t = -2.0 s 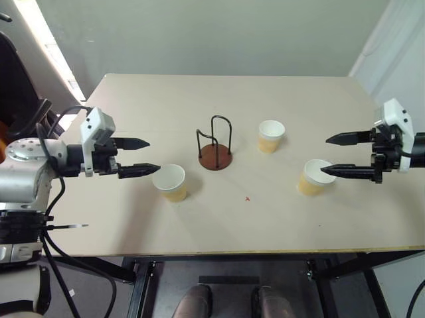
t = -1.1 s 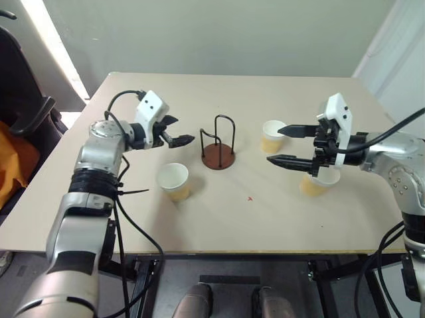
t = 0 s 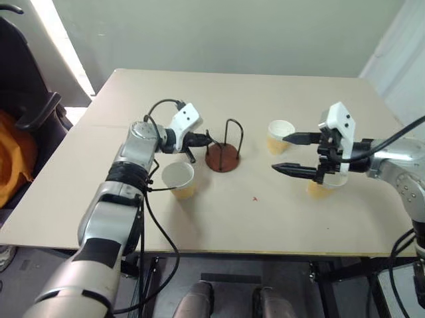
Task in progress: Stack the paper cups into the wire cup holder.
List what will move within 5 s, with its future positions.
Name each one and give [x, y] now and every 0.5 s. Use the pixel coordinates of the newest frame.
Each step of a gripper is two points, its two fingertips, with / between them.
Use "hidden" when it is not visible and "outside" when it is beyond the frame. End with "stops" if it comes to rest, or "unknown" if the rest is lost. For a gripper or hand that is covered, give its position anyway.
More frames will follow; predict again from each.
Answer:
wire cup holder with wooden base: [224, 148] [245, 168] [257, 188] [262, 197] [260, 197] [258, 197] [256, 197] [257, 197] [256, 197] [253, 195] [256, 198]
yellow and white paper cup: [327, 180] [328, 180] [327, 179] [326, 178] [324, 178] [320, 163] [316, 130] [274, 157] [256, 192] [254, 187] [256, 190]
yellow and white paper cup: [280, 137] [282, 137] [281, 137] [281, 136] [279, 136] [276, 136] [275, 136] [276, 135] [276, 135] [271, 134] [274, 136]
left gripper: [211, 138]/[212, 141] [230, 154]/[231, 161] [243, 169]/[244, 182] [237, 160]/[239, 187] [227, 136]/[228, 170] [227, 130]/[228, 166] [209, 131]/[211, 166] [207, 135]/[209, 170] [205, 136]/[207, 172] [195, 121]/[203, 154] [189, 114]/[201, 144]
right gripper: [282, 139]/[272, 166] [296, 159]/[291, 189] [307, 168]/[304, 200] [320, 170]/[317, 202] [327, 170]/[324, 197] [321, 162]/[318, 180] [321, 133]/[313, 143] [280, 162]/[277, 173] [270, 175]/[280, 191] [266, 103]/[266, 134] [273, 125]/[274, 147]

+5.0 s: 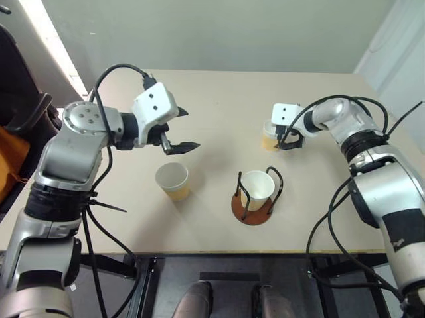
wire cup holder with wooden base: [256, 198] [256, 197] [252, 195] [249, 193] [251, 192] [253, 192] [254, 192] [255, 192] [262, 193] [266, 194] [267, 195]
yellow and white paper cup: [256, 190] [256, 189] [253, 188] [250, 186] [252, 186] [253, 186] [254, 187] [255, 187] [262, 188] [267, 189] [269, 190]
yellow and white paper cup: [274, 136] [277, 136] [270, 148] [263, 160] [256, 175] [254, 182] [254, 182] [256, 182] [263, 183] [268, 184] [270, 185]
yellow and white paper cup: [173, 182] [173, 181] [171, 180] [169, 180] [169, 180] [169, 180] [170, 180] [169, 181] [184, 153] [229, 140] [266, 159]
left gripper: [189, 114]/[201, 144] [184, 115]/[196, 147] [187, 116]/[198, 148] [190, 117]/[200, 149] [188, 118]/[198, 150] [180, 126]/[186, 156] [176, 145]/[173, 172] [177, 160]/[177, 173] [192, 136]/[192, 142] [241, 123]/[240, 129] [282, 143]/[281, 151]
right gripper: [273, 125]/[274, 147] [274, 133]/[275, 139] [274, 148]/[272, 157] [274, 163]/[268, 176] [258, 161]/[271, 184] [248, 146]/[262, 183] [247, 141]/[251, 177] [250, 143]/[252, 180] [279, 144]/[280, 180] [324, 155]/[321, 191] [343, 165]/[338, 204]

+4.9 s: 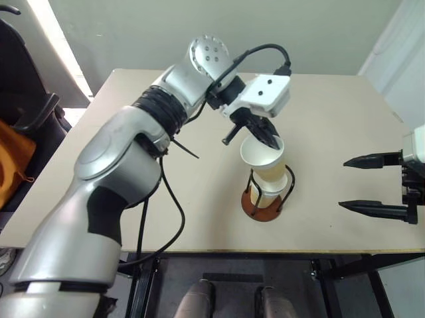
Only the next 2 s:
yellow and white paper cup: [264, 158] [271, 166] [274, 180] [263, 179] [265, 178]
left gripper: [281, 142]/[280, 150] [288, 148]/[287, 157] [296, 145]/[276, 169] [202, 138]/[195, 164] [135, 164]/[137, 187]
right gripper: [343, 164]/[338, 203] [345, 168]/[338, 208] [344, 165]/[336, 204] [332, 151]/[325, 182] [331, 146]/[326, 173]

